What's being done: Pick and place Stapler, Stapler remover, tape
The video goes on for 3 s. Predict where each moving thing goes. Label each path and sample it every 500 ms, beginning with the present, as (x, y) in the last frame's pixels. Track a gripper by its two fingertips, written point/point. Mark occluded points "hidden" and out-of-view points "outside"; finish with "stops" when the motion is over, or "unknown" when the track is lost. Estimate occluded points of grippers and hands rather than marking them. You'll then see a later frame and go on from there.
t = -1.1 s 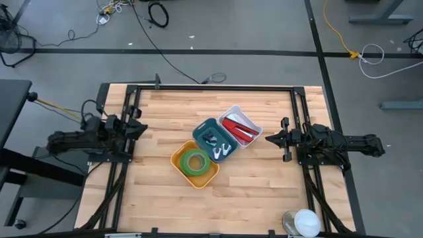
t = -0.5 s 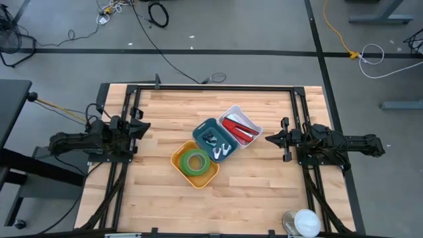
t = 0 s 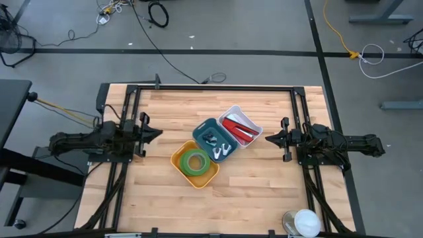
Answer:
robot's left gripper: (163, 132)/(163, 132) (167, 139)/(167, 139) stops

